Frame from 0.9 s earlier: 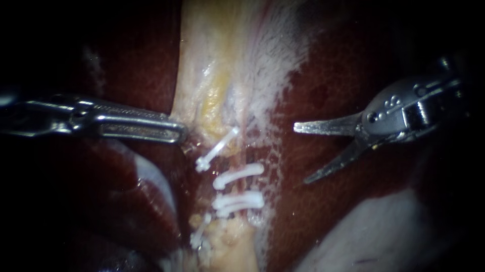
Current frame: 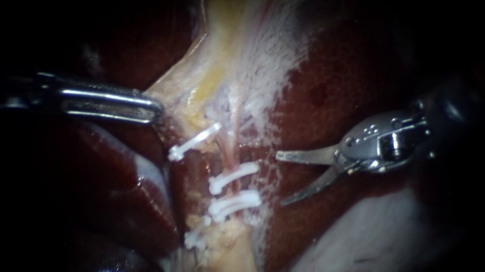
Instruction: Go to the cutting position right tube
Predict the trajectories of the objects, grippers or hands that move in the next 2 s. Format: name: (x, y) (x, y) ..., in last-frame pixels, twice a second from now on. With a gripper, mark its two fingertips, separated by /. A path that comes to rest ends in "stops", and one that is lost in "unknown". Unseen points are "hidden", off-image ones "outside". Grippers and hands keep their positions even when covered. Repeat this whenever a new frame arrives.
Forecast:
pale yellowish gallbladder tissue: (206, 79) (194, 79) stops
left gripper: (162, 110)/(158, 120) (140, 96)/(137, 108) (138, 96)/(134, 107) (140, 97)/(136, 108) (141, 99)/(137, 110)
right gripper: (277, 156)/(281, 203) (258, 178)/(261, 218) (239, 187)/(240, 209) (226, 191)/(224, 203) (213, 196)/(210, 203)

